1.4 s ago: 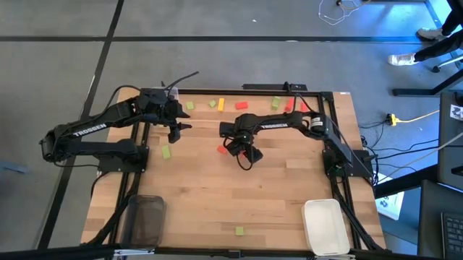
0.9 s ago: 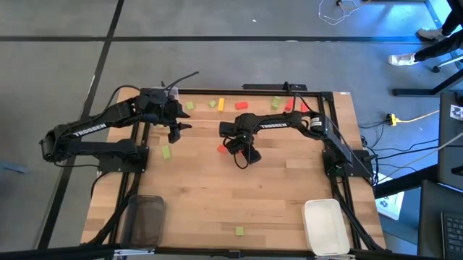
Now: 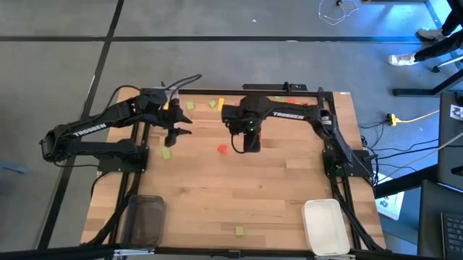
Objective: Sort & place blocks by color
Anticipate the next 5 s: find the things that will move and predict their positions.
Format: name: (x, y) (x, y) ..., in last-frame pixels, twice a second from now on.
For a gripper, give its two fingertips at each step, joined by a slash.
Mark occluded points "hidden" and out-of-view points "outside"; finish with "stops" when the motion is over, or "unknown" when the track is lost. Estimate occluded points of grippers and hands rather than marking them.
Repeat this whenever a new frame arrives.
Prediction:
red rectangular block: (254, 136) hidden hidden hidden hidden hidden hidden (320, 213) stops
robot's left gripper: (193, 124)/(192, 132) (193, 126)/(192, 134) (202, 115)/(200, 125) (202, 109)/(202, 119) (202, 106)/(203, 115) (202, 105)/(203, 115) (202, 105)/(203, 115) (204, 110)/(203, 120) (218, 130)/(215, 138) (225, 142)/(222, 150) (228, 143)/(225, 150)
robot's right gripper: (252, 139)/(252, 133) (270, 135)/(274, 130) (316, 183)/(319, 179) (323, 212)/(323, 207) (324, 214)/(324, 209) (322, 217)/(323, 208) (318, 224)/(319, 214) (296, 187)/(300, 177) (287, 157)/(291, 145) stops

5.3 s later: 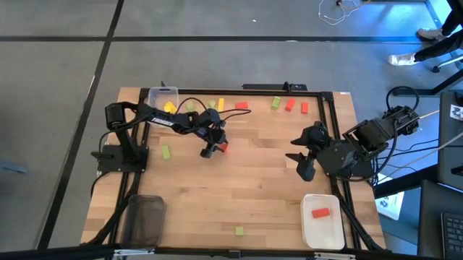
small red block: (223, 147) (223, 147) (233, 145) (243, 141) (250, 136) (258, 132) (258, 132) (258, 132) hidden hidden hidden
robot's left gripper: (228, 143)/(225, 151) (227, 145)/(224, 152) (235, 144)/(233, 149) (248, 130)/(246, 135) (257, 126)/(254, 132) (261, 128)/(258, 133) (263, 131)/(260, 137) (263, 131)/(260, 137) (262, 130)/(260, 136) (260, 117)/(257, 127) (247, 99)/(246, 110)
robot's right gripper: (286, 155)/(291, 143) (286, 155)/(291, 143) (286, 155)/(291, 143) (279, 154)/(282, 140) (269, 142)/(274, 130) (261, 141)/(266, 129) (259, 140)/(264, 128) (260, 140)/(263, 132) (259, 137)/(262, 131) (264, 138)/(267, 132) (283, 160)/(286, 155)

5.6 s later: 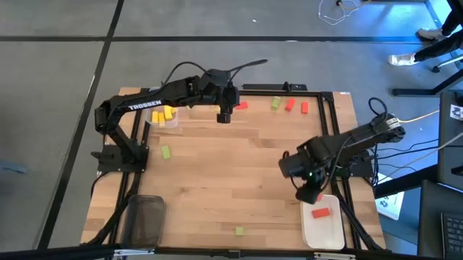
red rectangular block: (320, 213) (321, 211) (322, 209) (322, 204) stops
small red block: (318, 196) hidden hidden hidden hidden (307, 204) stops
robot's left gripper: (240, 93)/(240, 104) (242, 114)/(238, 123) (241, 114)/(237, 124) (240, 114)/(237, 124) (239, 113)/(236, 122) (234, 97)/(234, 106) (243, 98)/(243, 106) (241, 103)/(242, 110) (237, 88)/(241, 93) (241, 95)/(243, 101) (243, 97)/(245, 102)
robot's right gripper: (314, 198)/(317, 193) (313, 215)/(315, 210) (315, 213)/(317, 208) (308, 216)/(312, 208) (302, 205)/(306, 196) (284, 160)/(291, 152) (281, 138)/(290, 130) (283, 129)/(292, 121) stops

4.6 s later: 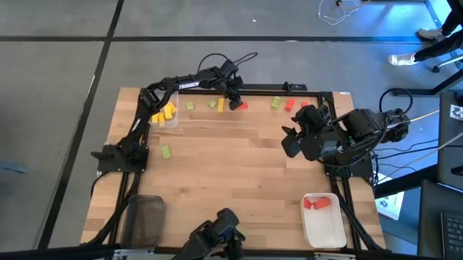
red rectangular block: (242, 105) (242, 105) (242, 105) (242, 105) (242, 105) (242, 105) (242, 106) (242, 106) (244, 104) (247, 102) (253, 94)
robot's left gripper: (241, 97)/(243, 103) (244, 96)/(246, 100) (238, 76)/(239, 82) (223, 70)/(225, 77) (215, 68)/(219, 74) stops
robot's right gripper: (283, 127)/(292, 119) (282, 127)/(291, 118) (270, 97)/(279, 91) (252, 81)/(257, 75) (244, 101)/(246, 94) (246, 109)/(245, 101) (246, 107)/(245, 100) (247, 110)/(245, 103) (248, 109)/(248, 105) (252, 105)/(252, 101) (259, 98)/(260, 93)

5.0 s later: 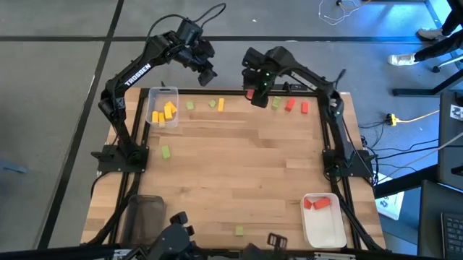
red rectangular block: (253, 94) (281, 118) (318, 170) (325, 198) (322, 206) (319, 223) (318, 234) stops
robot's left gripper: (213, 67)/(217, 74) (217, 70)/(219, 78) (222, 82)/(219, 90) (220, 86)/(217, 93) (220, 85)/(217, 93) (220, 85)/(217, 93) (211, 82)/(211, 89) (207, 88)/(209, 95) (199, 83)/(203, 90) (193, 96)/(198, 102) (190, 100)/(194, 106)
robot's right gripper: (259, 98)/(260, 93) (282, 124)/(285, 119) (315, 177)/(321, 175) (323, 207)/(328, 204) (321, 211)/(326, 208) (317, 211)/(324, 207) (296, 189)/(303, 185) (282, 149)/(289, 147) (283, 126)/(292, 124) (286, 118)/(294, 115) (288, 115)/(295, 112)

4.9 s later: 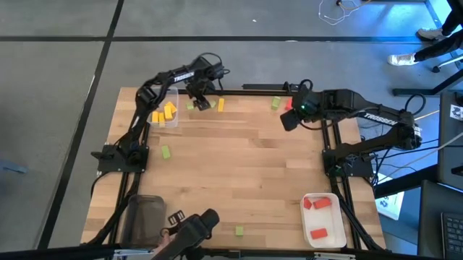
green cube: (190, 105) (190, 105) (191, 107) (191, 107) (189, 108) (197, 104) hidden hidden hidden (140, 214) hidden
robot's left gripper: (191, 100)/(195, 106) (187, 99)/(190, 106) (187, 103)/(190, 109) (188, 103)/(191, 109) (187, 108)/(189, 113) (196, 104)/(197, 109) (188, 114)/(189, 119) (163, 151)/(165, 155) (135, 195)/(139, 198) (138, 218)/(143, 221) (140, 217)/(148, 223)
robot's right gripper: (288, 116)/(295, 112) (289, 114)/(296, 110) (290, 112)/(297, 108) (289, 113)/(297, 109) (289, 113)/(297, 109) (289, 113)/(297, 109) (289, 113)/(296, 109) (288, 113)/(295, 110) (274, 127)/(276, 121) stops

